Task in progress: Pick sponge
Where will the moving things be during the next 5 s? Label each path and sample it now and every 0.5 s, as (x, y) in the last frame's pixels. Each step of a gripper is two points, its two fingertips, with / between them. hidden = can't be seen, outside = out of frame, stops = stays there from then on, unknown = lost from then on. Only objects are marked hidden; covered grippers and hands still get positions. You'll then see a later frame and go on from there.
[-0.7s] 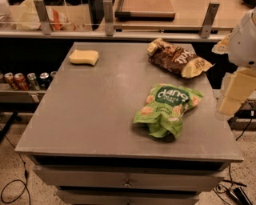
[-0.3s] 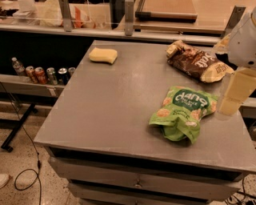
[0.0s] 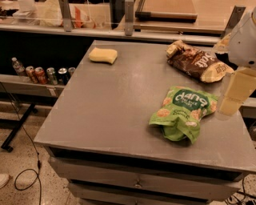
robot gripper: (222, 117)/(224, 82) (193, 100)/(196, 69) (164, 85)/(170, 57) (144, 75)/(151, 50) (139, 74)/(147, 49) (132, 70)/(140, 47) (120, 65)/(129, 46) (109, 62)/(118, 45) (101, 63)/(109, 46) (97, 65)/(104, 48) (98, 64)/(104, 49)

